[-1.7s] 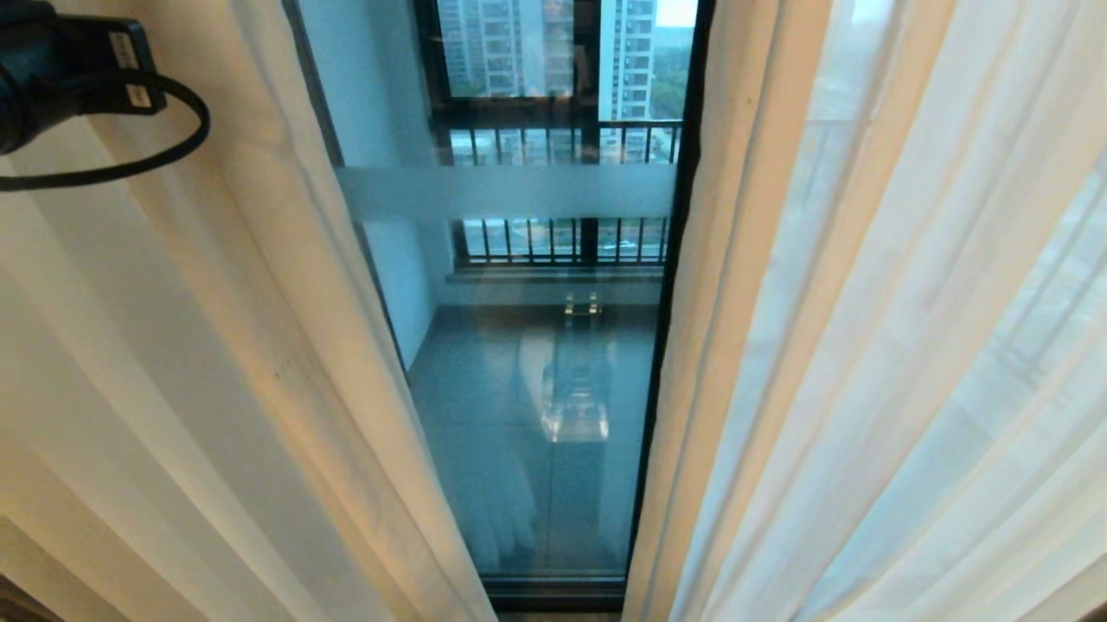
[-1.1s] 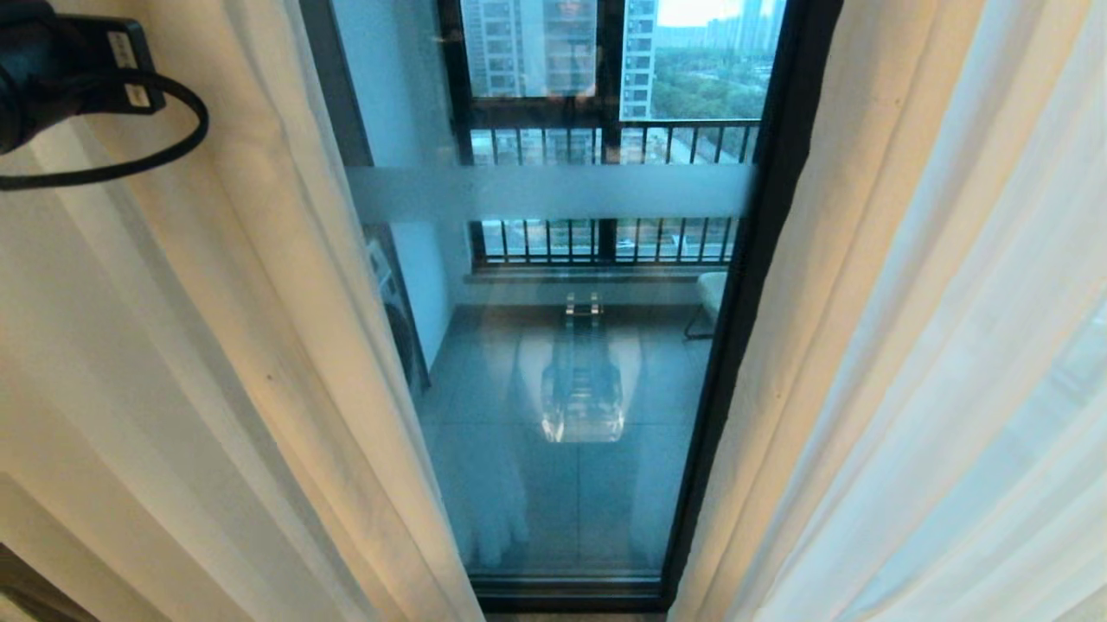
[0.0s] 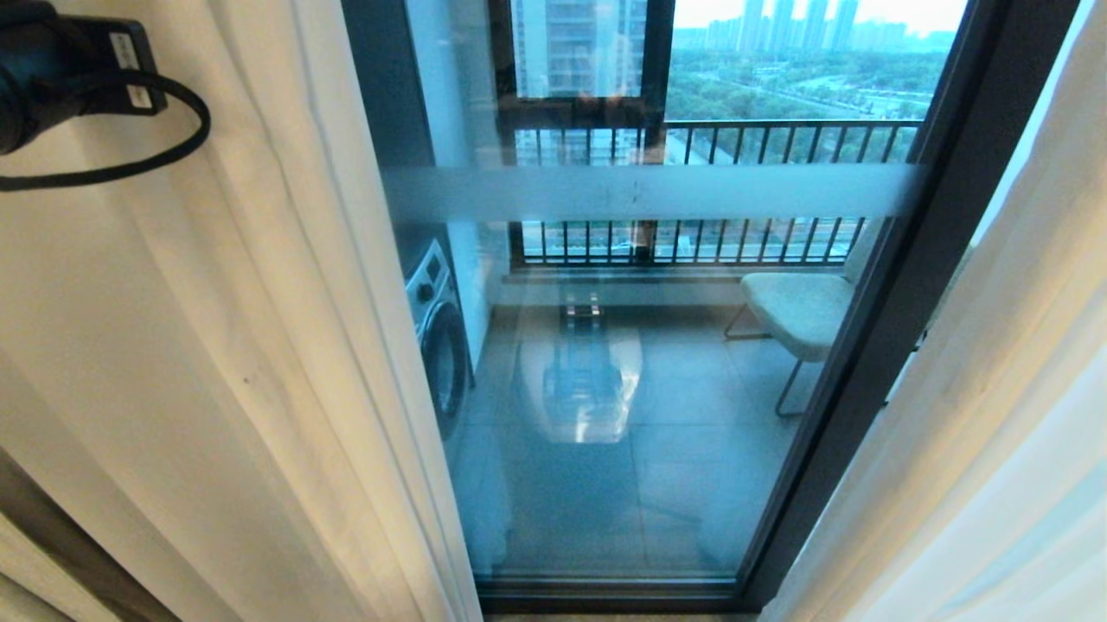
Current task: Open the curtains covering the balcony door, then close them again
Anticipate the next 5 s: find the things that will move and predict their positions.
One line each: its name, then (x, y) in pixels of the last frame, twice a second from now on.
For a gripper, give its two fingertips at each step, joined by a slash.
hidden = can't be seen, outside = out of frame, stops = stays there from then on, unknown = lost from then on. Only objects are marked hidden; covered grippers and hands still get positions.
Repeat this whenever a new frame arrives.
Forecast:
white sheer curtain: (221, 314) (230, 312) (235, 311) (236, 311) (239, 312) (234, 316) (211, 325) (188, 341) (147, 383) (129, 403) (118, 415)
white sheer curtain: (996, 423) (1014, 474) (1026, 510) stops
left gripper: (183, 92)/(183, 74) (183, 92)/(183, 74) (183, 94)/(183, 77) (188, 100)/(188, 82) (162, 89)/(162, 71) (114, 79)/(114, 62) outside outside outside outside outside

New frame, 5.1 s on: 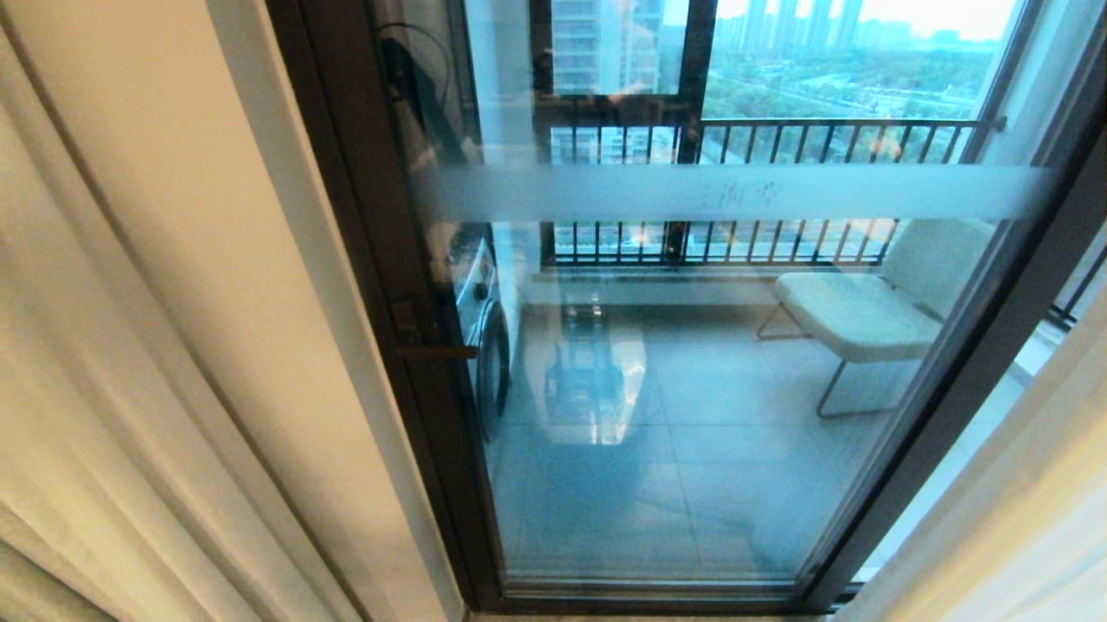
left gripper: outside outside outside outside outside outside outside outside outside (119, 470)/(112, 461) (135, 560)/(128, 551)

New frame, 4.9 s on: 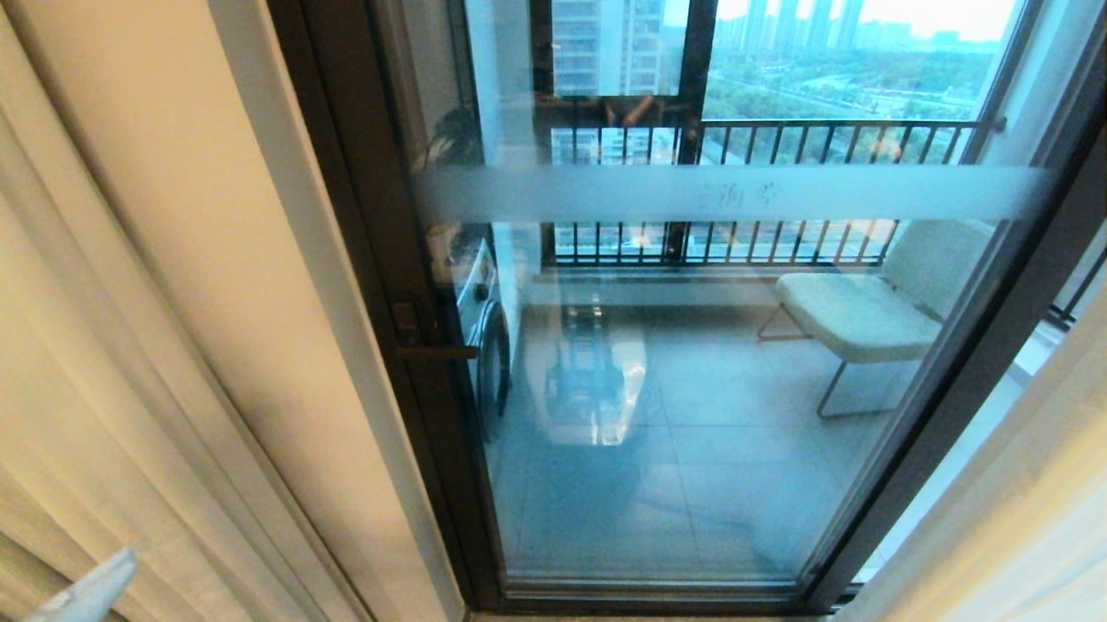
white sheer curtain: (118, 411) (118, 411) (118, 411) (118, 411) (118, 411) (117, 413) (108, 445) (98, 475) (86, 505) (78, 522) (69, 539)
white sheer curtain: (1027, 515) (1027, 515) (1027, 515) (1027, 515) (1027, 515) (1027, 512) (1014, 469) (998, 426) (972, 377) (943, 352) (913, 328)

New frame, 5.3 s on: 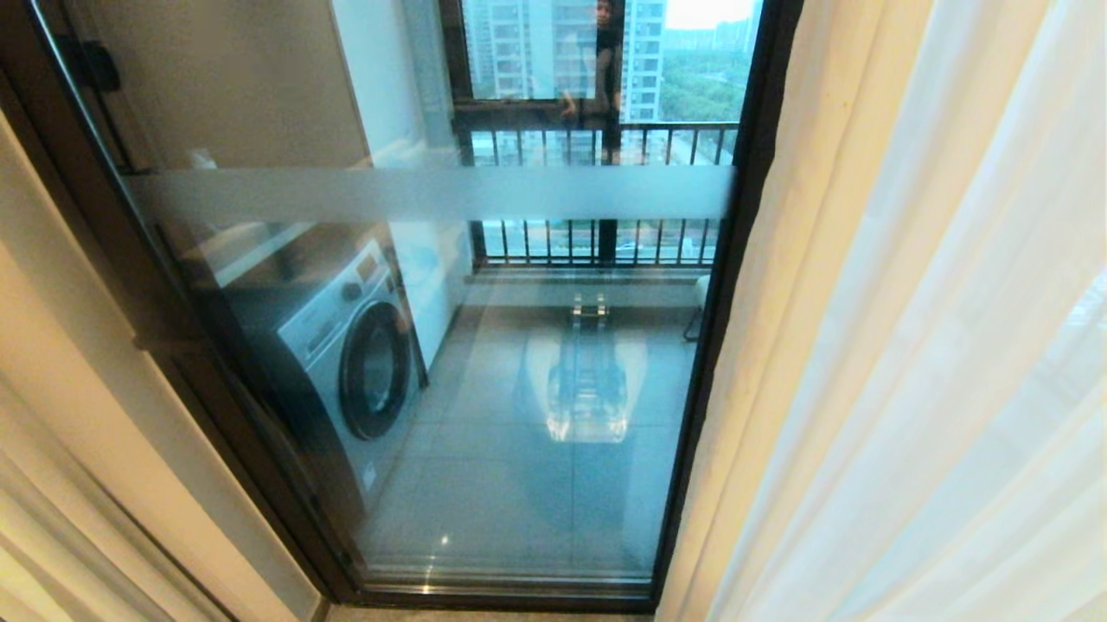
right gripper: outside outside outside outside outside outside (897, 179)/(941, 140) (901, 151)/(963, 123) (890, 113)/(969, 100) (835, 67)/(916, 72) (792, 51)/(867, 58)

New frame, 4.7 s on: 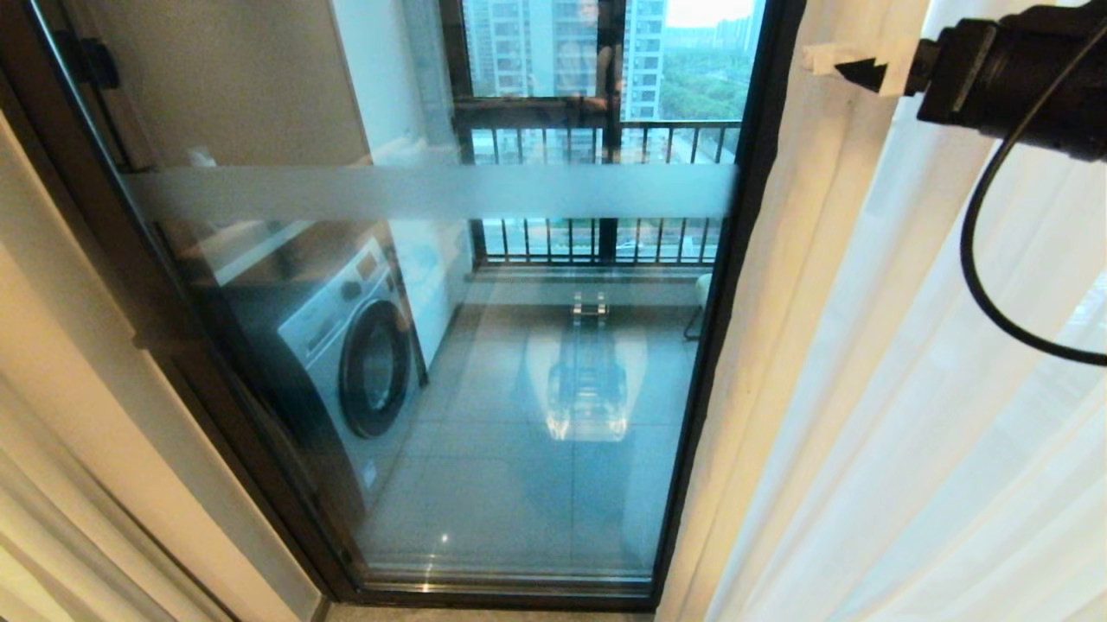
white sheer curtain: (913, 328) (912, 328) (910, 328) (910, 328) (914, 330) (922, 334) (931, 337) (940, 340) (946, 342) (942, 341) (933, 338)
right gripper: (804, 57)/(882, 64) (782, 46)/(853, 53) (779, 40)/(840, 49) (783, 37)/(823, 45) (814, 29)/(827, 34) (857, 14)/(865, 19) (884, 3)/(893, 9) (910, 14)/(919, 19) stops

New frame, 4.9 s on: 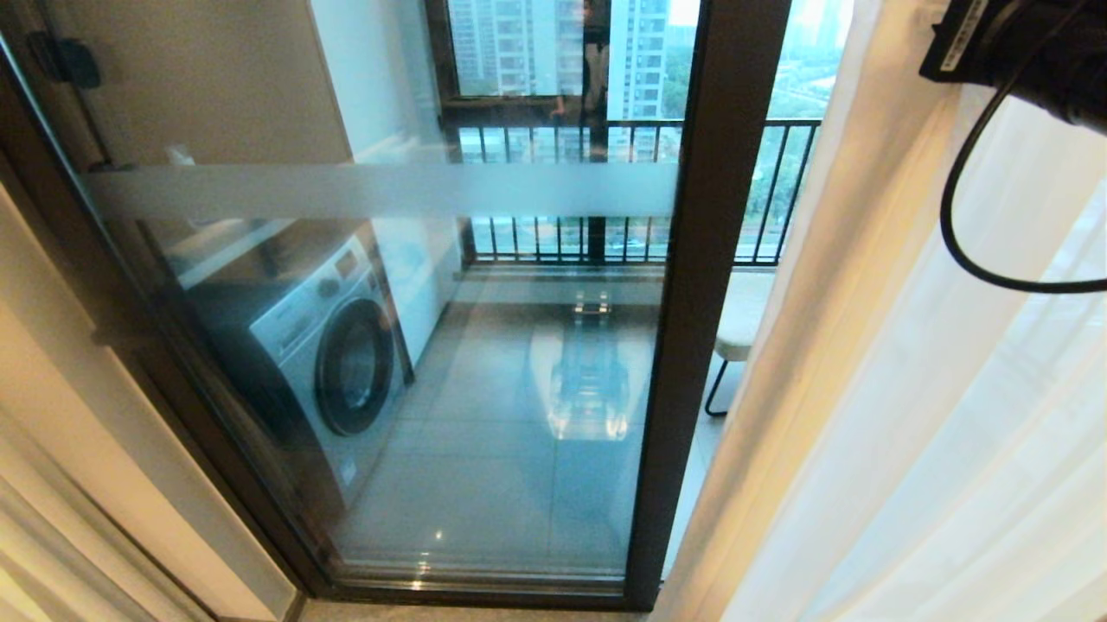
white sheer curtain: (64, 551) (58, 560) (50, 570) (42, 579) (34, 588) (26, 596) (18, 604) (11, 610) (4, 616) hidden hidden
white sheer curtain: (934, 339) (928, 336) (925, 332) (914, 324) (902, 319) (891, 315) (873, 311) (857, 308) (841, 305) (827, 303) (826, 301)
right gripper: (917, 16)/(925, 21) (915, 18)/(924, 23) (915, 19)/(924, 24) (915, 19)/(924, 24) (921, 17)/(930, 22) (926, 16)/(935, 21) (936, 19)/(945, 24) (930, 21)/(938, 26) (933, 22)/(942, 27) (938, 23)/(946, 28) (952, 22)/(961, 28)

